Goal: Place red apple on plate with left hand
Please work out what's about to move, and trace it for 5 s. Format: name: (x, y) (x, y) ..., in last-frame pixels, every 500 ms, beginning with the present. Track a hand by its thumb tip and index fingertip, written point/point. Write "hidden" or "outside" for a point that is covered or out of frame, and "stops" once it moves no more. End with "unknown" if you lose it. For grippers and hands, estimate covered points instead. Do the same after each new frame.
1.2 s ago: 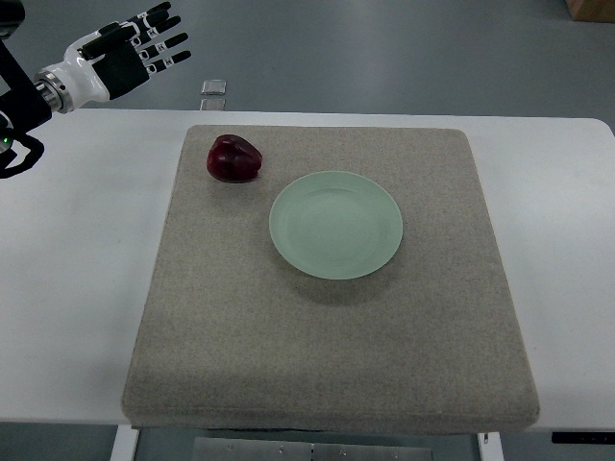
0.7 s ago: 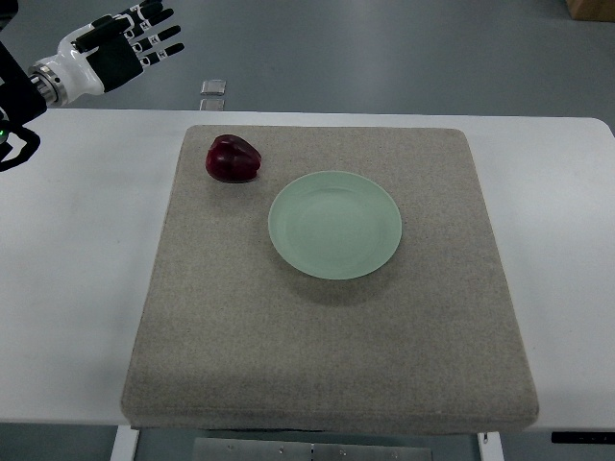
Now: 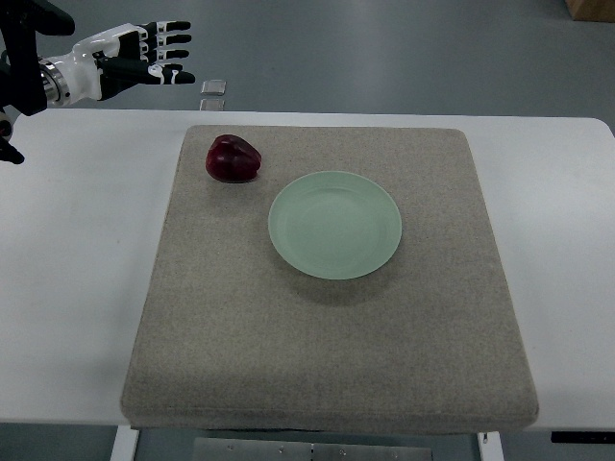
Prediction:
dark red apple: (234, 158) (234, 158) (234, 158) (234, 158) (234, 159) (232, 161) (227, 136) (222, 110) (227, 86) (278, 125) (330, 166)
black and white robot hand: (194, 79)/(190, 25) (200, 115)/(215, 48) (201, 158)/(234, 93) (211, 183)/(248, 123) (217, 190)/(253, 132) (225, 189)/(254, 148) (220, 165)/(250, 121) (215, 141)/(247, 94) (220, 119)/(254, 68) (268, 157)/(308, 108) (316, 198)/(362, 151)

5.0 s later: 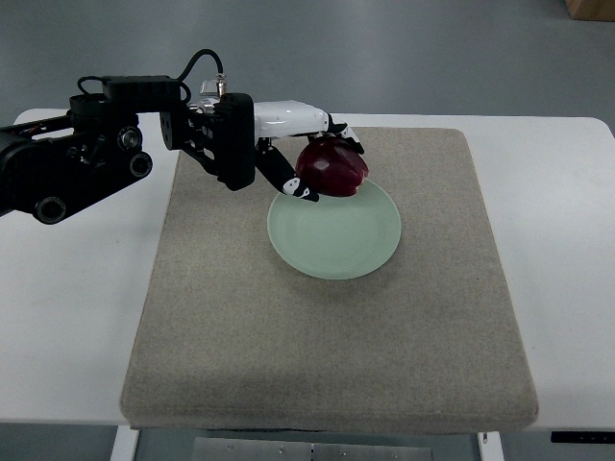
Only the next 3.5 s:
dark red apple: (332, 167) (331, 191) (330, 211) (327, 215) (325, 221) (321, 222) stops
black and white robot hand: (317, 199)/(363, 152) (317, 220)/(361, 177) (316, 238)/(358, 198) (312, 241)/(359, 196) (308, 244)/(362, 190) (297, 182)/(331, 109) (259, 116)/(272, 51) (203, 47)/(196, 7)

